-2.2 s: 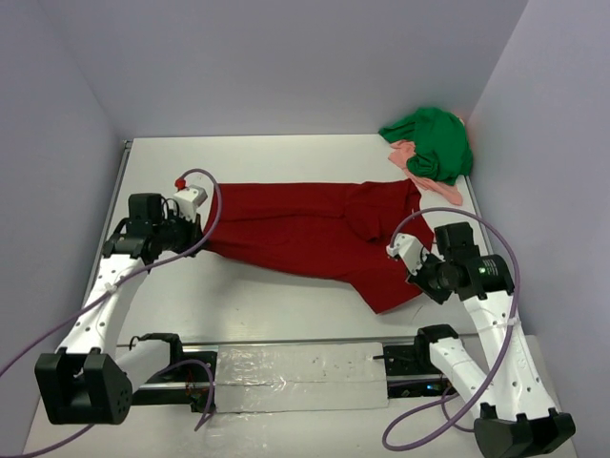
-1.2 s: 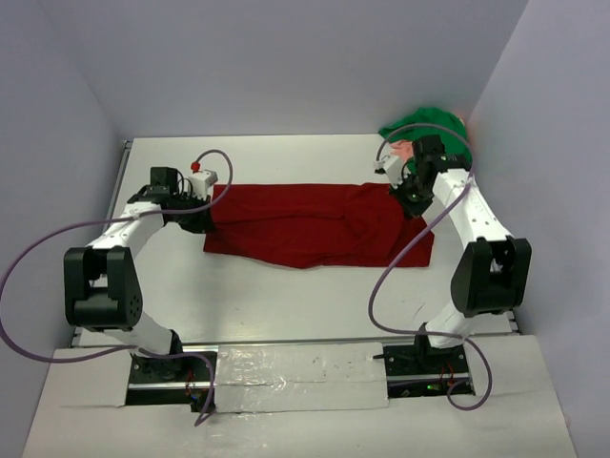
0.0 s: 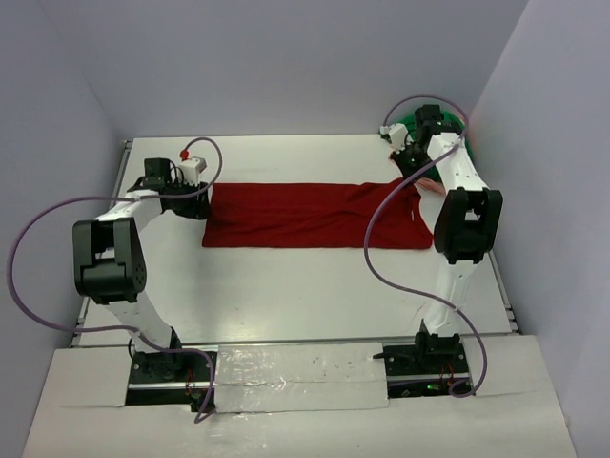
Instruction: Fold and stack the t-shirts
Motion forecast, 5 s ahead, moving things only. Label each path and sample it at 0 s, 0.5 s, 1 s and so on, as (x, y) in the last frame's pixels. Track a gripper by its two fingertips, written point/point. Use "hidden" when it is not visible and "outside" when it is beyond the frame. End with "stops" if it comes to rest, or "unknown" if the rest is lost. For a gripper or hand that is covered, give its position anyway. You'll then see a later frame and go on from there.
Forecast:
robot's left gripper: (200, 211)/(213, 214) (190, 201)/(211, 205) (218, 197)/(237, 206) (218, 206)/(237, 215) (217, 209)/(236, 218) stops
robot's right gripper: (407, 184)/(408, 184) (394, 195)/(407, 187) (373, 201)/(387, 192) (372, 226)/(386, 218) (371, 225)/(378, 221) (369, 216)/(374, 213) (363, 195)/(368, 193) (350, 180)/(360, 175) (359, 194)/(371, 188) (361, 209)/(370, 204) (362, 205)/(362, 205)

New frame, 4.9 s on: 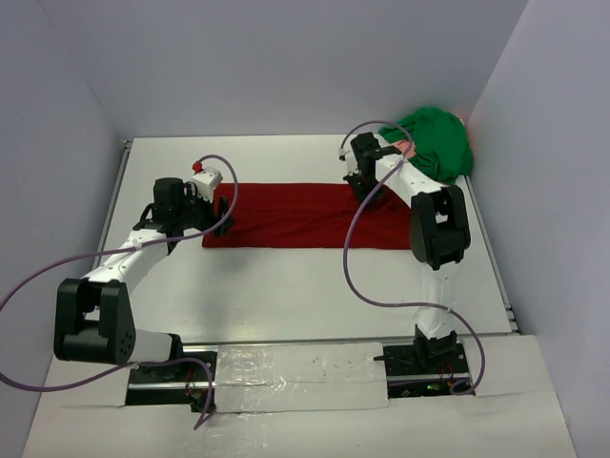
dark red t-shirt: (318, 216) (318, 216) (318, 216) (318, 216) (318, 216) (320, 215) (329, 219) (343, 259) (342, 277) stops
robot's left gripper: (216, 213)/(234, 221) (218, 214)/(235, 222) (219, 215)/(236, 223) (225, 213)/(237, 219) (233, 213)/(233, 213) (237, 209)/(237, 209) (256, 226)/(256, 226) (283, 304)/(283, 304) (322, 333)/(322, 333) (319, 294)/(319, 294) (293, 196)/(293, 197)
robot's right gripper: (363, 208)/(363, 208) (353, 191)/(353, 191) (338, 191)/(349, 184) (348, 161)/(352, 159) (385, 175)/(385, 175) (414, 178)/(414, 178) (428, 163)/(428, 163) (441, 152)/(441, 152) (435, 158)/(435, 158) (410, 193)/(410, 193) (389, 223)/(389, 223)

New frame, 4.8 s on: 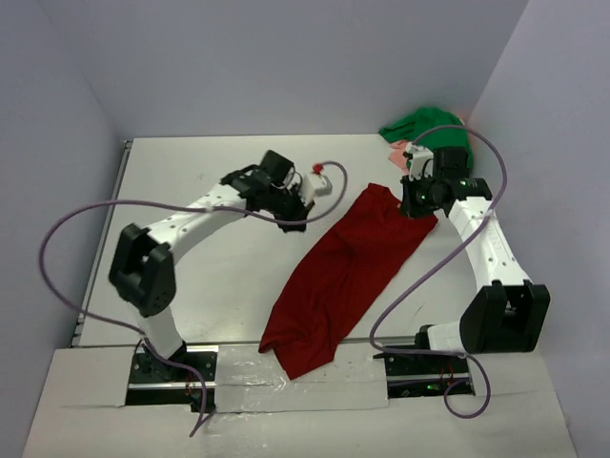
dark red t-shirt: (343, 278) (343, 278) (343, 278) (343, 278) (343, 278) (343, 278) (343, 278) (337, 273) (335, 271) stops
robot's left gripper: (306, 231)/(306, 231) (271, 177)/(271, 177) (237, 163)/(237, 163) (211, 158)/(211, 158) (217, 172)/(217, 172) (217, 176)/(217, 176) (220, 182)/(220, 182) (220, 183)/(220, 183) (214, 180)/(214, 180) (214, 186)/(214, 186) (216, 190)/(216, 190)
robot's right gripper: (399, 212)/(399, 212) (382, 236)/(382, 236) (368, 231)/(368, 231) (346, 200)/(346, 200) (371, 165)/(371, 165) (380, 218)/(380, 218) (376, 242)/(376, 242) (360, 206)/(360, 206) (345, 188)/(345, 188) (363, 166)/(363, 166) (365, 216)/(365, 216)

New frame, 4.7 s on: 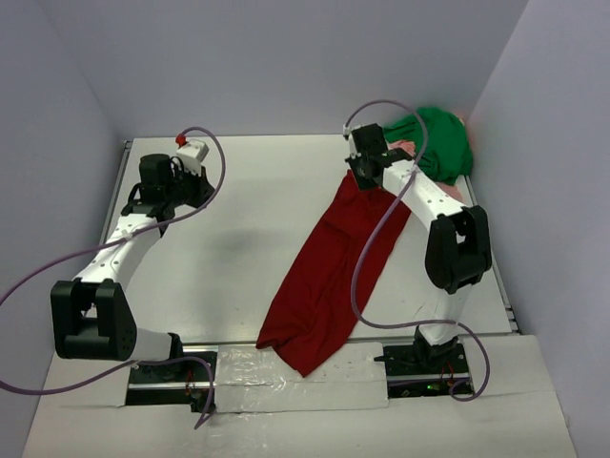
dark red t-shirt: (335, 271) (333, 267) (331, 262) (329, 258) (328, 254) (328, 254) (328, 254) (328, 254) (328, 254) (328, 254) (315, 241)
robot's left gripper: (215, 190)/(215, 190) (217, 193)/(217, 193) (218, 193)/(218, 193) (219, 193)/(219, 193) (219, 191)/(219, 191) (221, 192)/(221, 192) (289, 197)/(291, 198) (337, 199)/(338, 200) (358, 185)/(358, 186) (356, 197)/(356, 197) (344, 194)/(344, 194)
robot's right gripper: (366, 184)/(366, 184) (361, 212)/(361, 212) (354, 207)/(354, 207) (345, 193)/(345, 193) (326, 177)/(326, 177) (316, 173)/(316, 173) (372, 110)/(397, 105) (400, 169)/(423, 165) (405, 182)/(427, 176) (409, 181)/(432, 175) (415, 177)/(439, 172)

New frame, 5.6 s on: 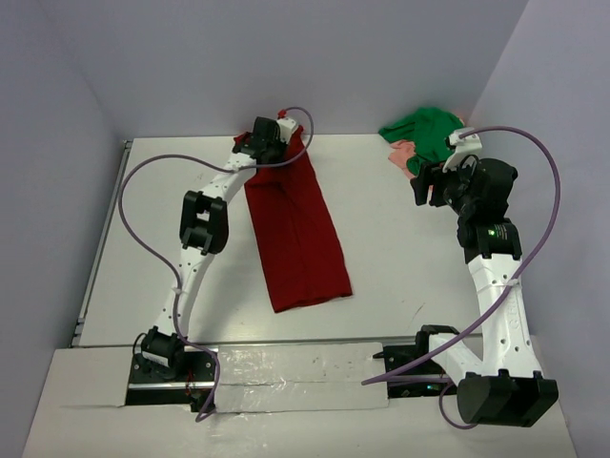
dark red t-shirt: (294, 221) (298, 227) (309, 239) stops
robot's left gripper: (281, 163)/(281, 163) (293, 167)/(293, 167) (320, 179)/(320, 179) (299, 167)/(310, 176) (175, 102)/(198, 107) (165, 173)/(185, 174) (161, 192)/(180, 193) (160, 190)/(180, 191) (162, 190)/(181, 192) stops
robot's right gripper: (412, 179)/(436, 174) (412, 179)/(436, 174) (412, 179)/(436, 173) (404, 182)/(427, 175) (322, 242)/(336, 222) (318, 293)/(322, 270) (311, 325)/(311, 302) (307, 342)/(306, 320) (302, 338)/(302, 319) stops

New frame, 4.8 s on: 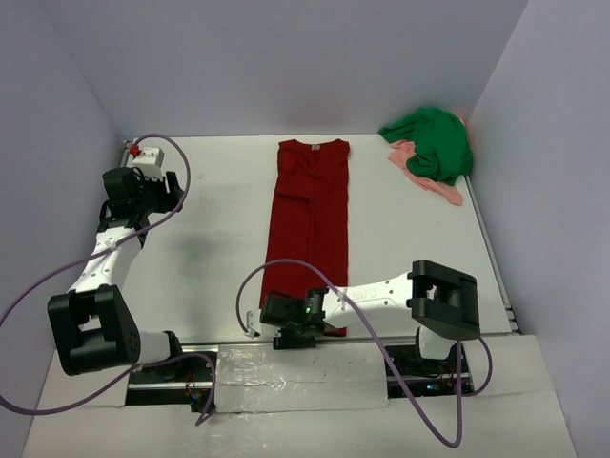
dark red t-shirt: (309, 239) (309, 239) (309, 239) (309, 239) (309, 239) (308, 237) (309, 227) (310, 217) (310, 206) (310, 200) (310, 198)
robot's right gripper: (303, 338)/(301, 318) (299, 323)/(299, 303) (300, 326)/(300, 307) (301, 335)/(301, 316) (300, 328)/(301, 314) (301, 318)/(301, 318) (304, 311)/(304, 311) (300, 257)/(300, 257) (305, 230)/(305, 230) (301, 207)/(301, 207) (311, 210)/(314, 203)

